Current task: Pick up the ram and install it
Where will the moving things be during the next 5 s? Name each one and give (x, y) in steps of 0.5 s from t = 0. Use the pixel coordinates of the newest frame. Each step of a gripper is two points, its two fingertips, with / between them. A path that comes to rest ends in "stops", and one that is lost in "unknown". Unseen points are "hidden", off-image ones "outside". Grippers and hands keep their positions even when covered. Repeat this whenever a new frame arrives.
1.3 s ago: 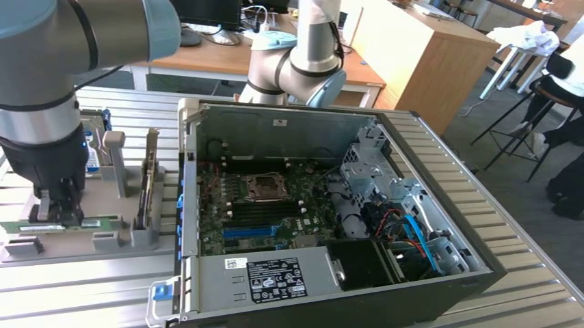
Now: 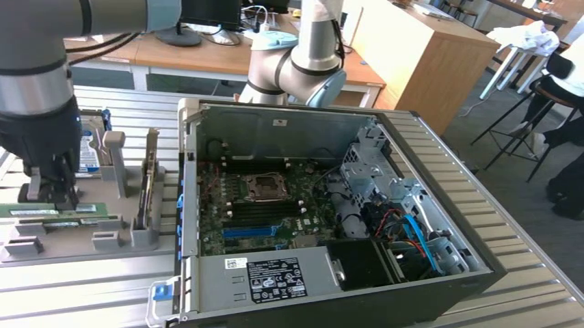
green RAM stick: (47, 210) (45, 203) (43, 196) (41, 189) (38, 182) (38, 178) (38, 175) (38, 174) (36, 169) (36, 165) (35, 161)
gripper: (69, 207)/(68, 208) (66, 200)/(66, 201) (64, 193)/(63, 194) (61, 186)/(60, 187) (58, 178)/(57, 179) (59, 173)/(58, 174) (59, 173)/(58, 174) (58, 171)/(57, 172) (56, 165)/(55, 166) (54, 161)/(53, 162) (52, 157)/(52, 158)

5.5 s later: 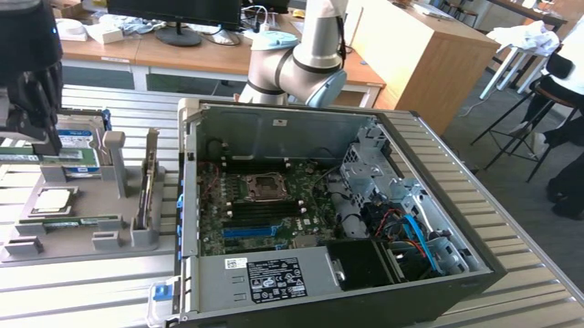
green RAM stick: (33, 155) (31, 149) (30, 143) (29, 139) (29, 139) (32, 138) (36, 138) (41, 138) (41, 138) (41, 136) (42, 133)
gripper: (50, 150)/(49, 151) (47, 143)/(46, 144) (45, 138)/(44, 139) (43, 133)/(43, 134) (43, 133)/(42, 134) (46, 133)/(45, 134) (56, 133)/(55, 134) (61, 134)/(61, 135) (61, 133)/(61, 134) (60, 129)/(59, 130) (58, 124)/(58, 125)

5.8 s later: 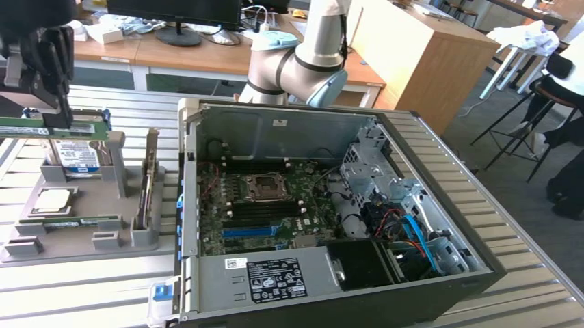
green RAM stick: (42, 128) (46, 129) (50, 129) (56, 129) (63, 130) (71, 130) (79, 130) (87, 130) (94, 130) (99, 131) (104, 131)
gripper: (61, 124)/(60, 125) (66, 124)/(66, 125) (72, 124)/(71, 125) (77, 125)/(77, 125) (82, 125)/(82, 126) (86, 125)/(86, 126) (100, 125)/(100, 126) (110, 126)/(110, 127) (117, 126)/(117, 127) (122, 126)/(122, 127) (127, 126)/(126, 127)

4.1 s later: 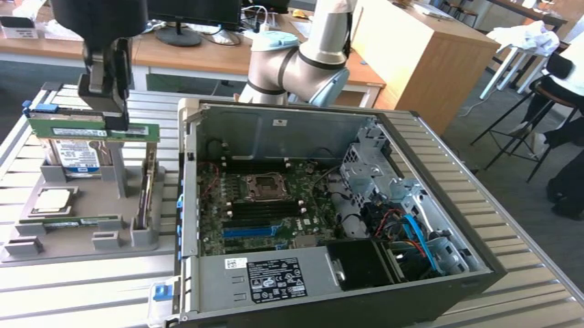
green RAM stick: (95, 130) (100, 131) (105, 131) (109, 131) (114, 131) (119, 131) (127, 131) (135, 132) (142, 132) (149, 133) (156, 133)
gripper: (118, 126)/(118, 127) (123, 126)/(123, 127) (128, 126)/(127, 127) (132, 127)/(131, 128) (135, 127)/(135, 128) (141, 127)/(141, 128) (148, 127)/(148, 128) (156, 128)/(156, 129) (164, 128)/(164, 129) (171, 128)/(170, 129) (177, 128)/(177, 129)

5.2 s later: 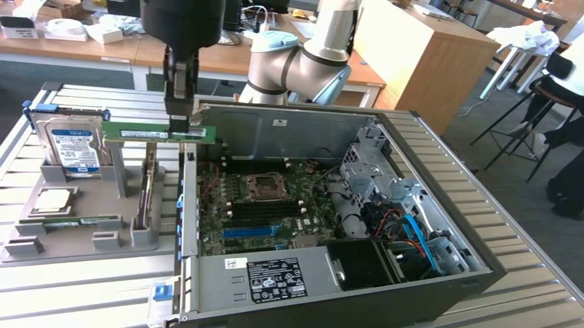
green RAM stick: (159, 133) (165, 133) (170, 133) (177, 133) (183, 134) (188, 134) (193, 134) (197, 134) (202, 134) (208, 134) (219, 135)
gripper: (179, 128)/(179, 129) (185, 129)/(185, 130) (190, 129)/(190, 130) (197, 129)/(197, 130) (203, 129)/(203, 130) (207, 130)/(207, 130) (212, 130)/(212, 131) (217, 130)/(217, 131) (221, 130)/(221, 131) (227, 130)/(227, 131) (237, 131)/(237, 132)

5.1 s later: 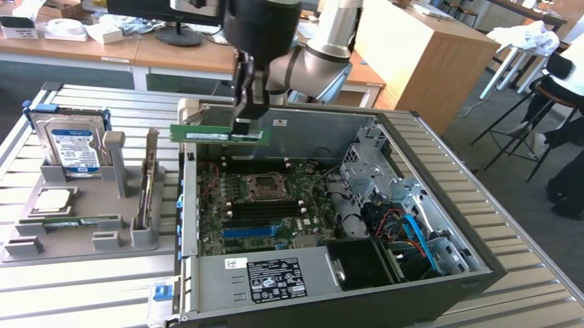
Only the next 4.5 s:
green RAM stick: (221, 135) (230, 135) (239, 135) (248, 135) (258, 136) (267, 136) (276, 137) (280, 136) (284, 136) (288, 136)
gripper: (239, 131)/(239, 132) (248, 131)/(248, 132) (257, 132)/(257, 132) (265, 132)/(266, 133) (275, 132)/(275, 133) (284, 133)/(284, 134) (294, 133)/(294, 134) (302, 133)/(302, 134) stops

